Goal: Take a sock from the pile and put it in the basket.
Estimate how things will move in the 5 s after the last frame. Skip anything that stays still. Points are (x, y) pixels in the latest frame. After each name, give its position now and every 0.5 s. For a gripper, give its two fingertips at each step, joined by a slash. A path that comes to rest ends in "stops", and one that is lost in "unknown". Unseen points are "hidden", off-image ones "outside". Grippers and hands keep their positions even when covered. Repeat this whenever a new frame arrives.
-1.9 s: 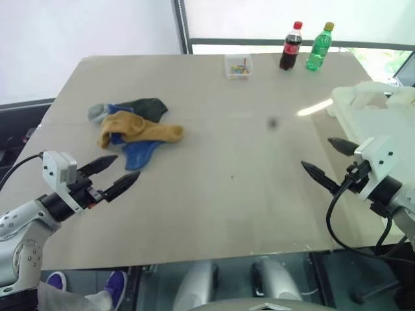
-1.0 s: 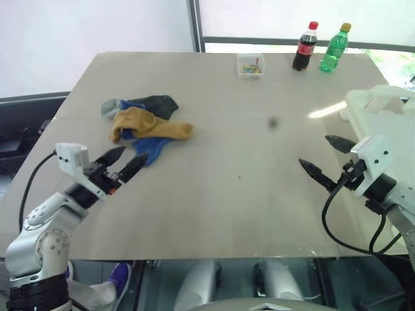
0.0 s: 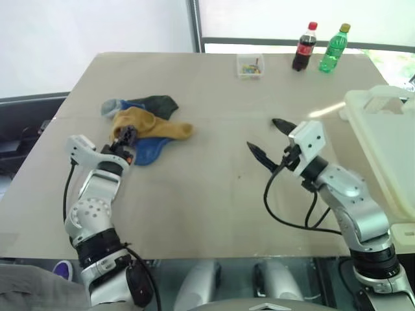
mustard yellow sock: (132, 121) (131, 121) (129, 121) (127, 121) (125, 123) (125, 126) (124, 125) (117, 129) (109, 170) (183, 183) (256, 181)
mustard yellow sock: (162, 128) (160, 129) (159, 129) (157, 129) (156, 130) (156, 130) (156, 130) (153, 131) stops
left gripper: (129, 126)/(134, 129) (113, 131)/(119, 132) (106, 131)/(112, 130) (105, 128)/(120, 128) (102, 133)/(122, 136) (98, 139)/(119, 144) (102, 135)/(114, 137) (98, 140)/(102, 141) (99, 191)/(103, 193) (168, 197)/(171, 200) (234, 185)/(237, 189)
right gripper: (246, 142)/(272, 120) (245, 141)/(270, 119) (244, 140)/(269, 119) (245, 142)/(270, 121) (238, 146)/(262, 122) (222, 148)/(241, 117) (220, 147)/(239, 115) (222, 147)/(241, 116) (223, 149)/(243, 119) (235, 145)/(257, 117) (249, 144)/(272, 118)

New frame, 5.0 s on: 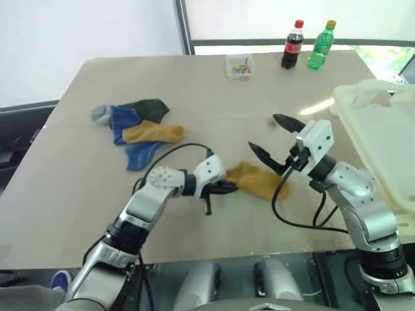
mustard yellow sock: (257, 181) (238, 190) (234, 193) (235, 194) (240, 192) (198, 164) (212, 167) (247, 181) (248, 179) (253, 183) (262, 185)
mustard yellow sock: (153, 133) (154, 133) (157, 132) (158, 132) (158, 132) (158, 131) (159, 131) stops
left gripper: (236, 185)/(239, 189) (213, 189)/(219, 200) (193, 180)/(203, 190) (202, 175)/(212, 181) (213, 185)/(215, 187) (191, 157)/(192, 159) (224, 159)/(225, 161) (258, 177)/(261, 182) (235, 177)/(241, 188) (234, 186)/(238, 192) (239, 186)/(245, 196)
right gripper: (248, 141)/(272, 115) (258, 179)/(273, 157) (255, 197)/(262, 175) (254, 213)/(264, 184) (256, 210)/(267, 180) (270, 197)/(285, 170) (280, 192)/(301, 166) (281, 190)/(303, 165) (265, 187)/(283, 163) (269, 188)/(277, 179) (282, 195)/(292, 182)

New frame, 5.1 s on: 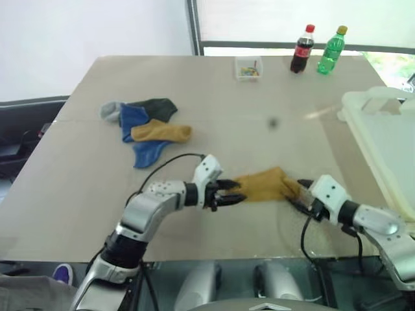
left gripper: (241, 185)/(247, 197) (232, 177)/(241, 190) (182, 150)/(195, 156) (144, 133)/(156, 132) (137, 133)/(141, 135) (136, 132)/(140, 135) (134, 133)/(143, 139) (133, 134)/(145, 142) (139, 131)/(146, 135) (140, 133)/(155, 140) (147, 129)/(154, 135)
right gripper: (286, 197)/(297, 181) (278, 178)/(292, 165) (269, 167)/(284, 146) (233, 165)/(249, 133) (233, 159)/(250, 128) (236, 158)/(254, 128) (237, 159)/(255, 129) (237, 160)/(256, 130) (238, 161)/(256, 130) stops

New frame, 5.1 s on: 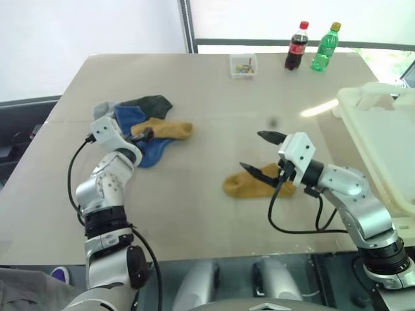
mustard yellow sock: (162, 129) (162, 129) (155, 126) (141, 120) (132, 120) (114, 139) (110, 176) (160, 189) (200, 173) (200, 150) (188, 125)
left gripper: (148, 128)/(153, 133) (140, 131)/(145, 134) (127, 127)/(132, 129) (116, 112)/(120, 114) (113, 116)/(117, 118) (86, 143)/(89, 144) (95, 188)/(97, 190) (174, 209)/(175, 211) (211, 181)/(212, 183) (206, 148)/(206, 150) (192, 117)/(193, 119)
right gripper: (239, 163)/(257, 133) (239, 162)/(257, 132) (238, 161)/(256, 131) (236, 159)/(254, 130) (237, 160)/(255, 130) (234, 160)/(252, 130) (232, 162)/(249, 132) (237, 163)/(255, 135) (244, 162)/(265, 133) (248, 160)/(270, 132) (250, 160)/(273, 133)

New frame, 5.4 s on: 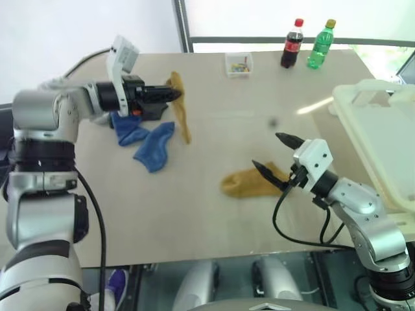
mustard yellow sock: (179, 106) (246, 152) (244, 151) (244, 150) (241, 150) (240, 149) (242, 148) (249, 149) (254, 171) (261, 176) (264, 180)
left gripper: (181, 93)/(182, 95) (258, 158)/(260, 161) (230, 133)/(239, 139) (222, 145)/(231, 151) (216, 143)/(226, 148) (212, 142)/(227, 148) (214, 142)/(230, 147) (231, 142)/(236, 145) (234, 168)/(235, 170) (235, 175)/(237, 178) (235, 182)/(237, 184)
right gripper: (252, 160)/(275, 133) (259, 165)/(285, 138) (257, 155)/(281, 133) (254, 153)/(268, 141) (256, 155)/(272, 143) (260, 153)/(267, 148) (264, 152)/(268, 150) (269, 153)/(274, 150) (279, 171)/(283, 168) (287, 176)/(291, 173) (289, 185)/(293, 181)

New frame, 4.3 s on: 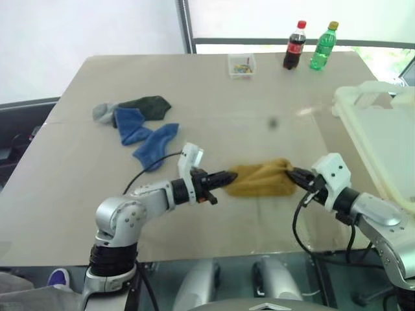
mustard yellow sock: (260, 182) (261, 184) (263, 185) (263, 185) (265, 185) (265, 185) (266, 185) (267, 184) (269, 184) (277, 181) (285, 181)
mustard yellow sock: (259, 174) (263, 179) (265, 182) (266, 182) (268, 182) (267, 182) (267, 182) (269, 182) (270, 182) (278, 179) (285, 180)
left gripper: (235, 173)/(237, 175) (234, 179)/(236, 181) (236, 187)/(239, 189) (219, 179)/(230, 186) (232, 172)/(244, 184) (230, 177)/(236, 182) (233, 180)/(235, 182) (243, 183)/(245, 185) (253, 187)/(255, 189) (272, 178)/(274, 180) (298, 173)/(300, 175)
right gripper: (285, 172)/(290, 168) (290, 183)/(293, 179) (289, 187)/(292, 184) (290, 196)/(309, 177) (281, 187)/(300, 170) (279, 191)/(296, 166) (277, 191)/(293, 164) (278, 190)/(289, 173) (279, 189)/(284, 181) (281, 187)/(283, 184) (283, 189)/(286, 186)

